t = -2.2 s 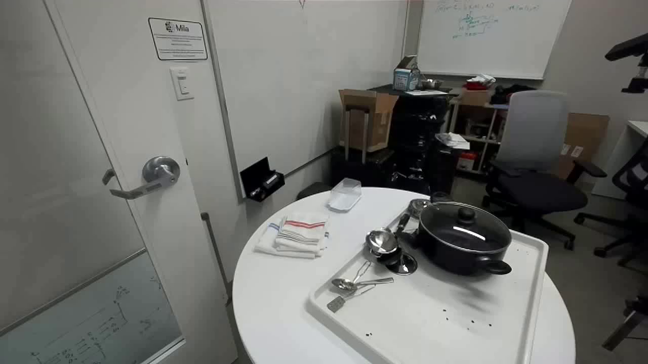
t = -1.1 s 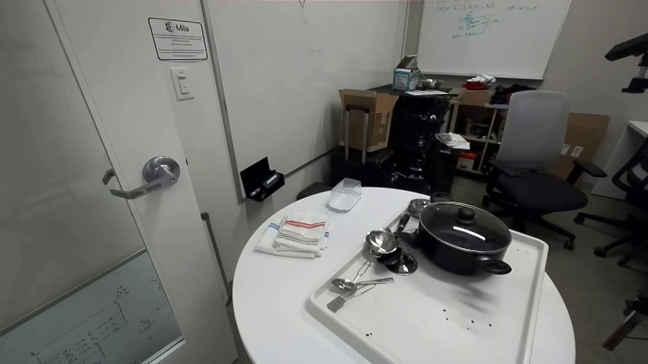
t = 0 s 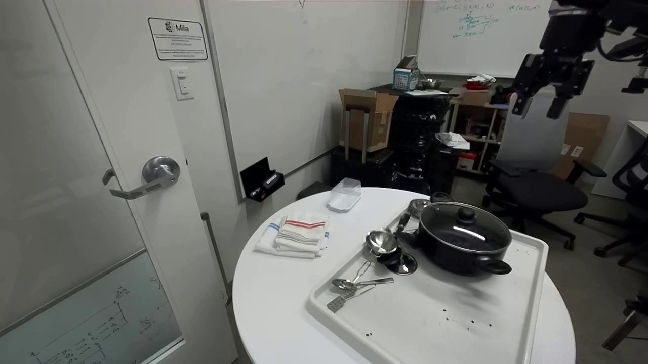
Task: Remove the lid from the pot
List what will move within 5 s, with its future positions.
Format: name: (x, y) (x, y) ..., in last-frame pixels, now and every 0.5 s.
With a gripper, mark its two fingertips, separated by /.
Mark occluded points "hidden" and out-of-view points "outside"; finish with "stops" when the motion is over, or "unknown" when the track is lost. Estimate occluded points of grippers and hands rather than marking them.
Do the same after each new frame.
glass pot lid with black knob: (465, 226) (465, 226) (465, 226) (465, 226) (465, 226) (465, 226) (465, 226) (465, 226) (467, 224) (471, 216) (473, 213)
gripper: (550, 117)/(518, 118) (522, 145)/(489, 146) (508, 166)/(475, 166) (496, 181)/(465, 182) (488, 197)/(458, 199) (483, 206)/(454, 210) (483, 209)/(454, 213) (473, 213)/(458, 215) (474, 212)/(459, 214) (479, 200)/(463, 202) (479, 195)/(463, 197)

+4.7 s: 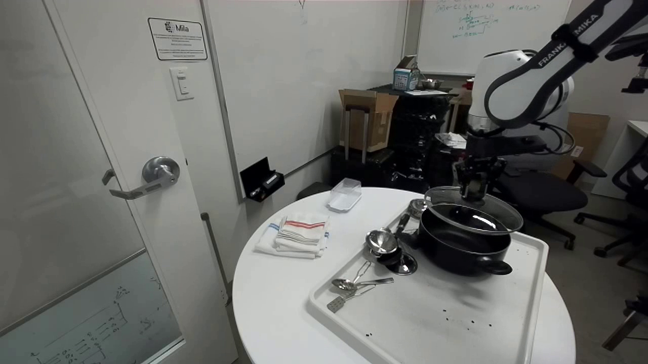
glass pot lid with black knob: (474, 209) (472, 218) (468, 244) (460, 271) (455, 289) (460, 302) (466, 313) (472, 322) (472, 326) (466, 326) (458, 326)
gripper: (481, 194)/(465, 196) (477, 200)/(461, 204) (471, 223)/(456, 230) (463, 246)/(450, 256) (457, 262)/(444, 273) (459, 275)/(447, 287) (464, 286)/(454, 298) (471, 294)/(463, 308) (470, 299)/(463, 312) (460, 298)/(453, 312) (454, 296)/(445, 314)

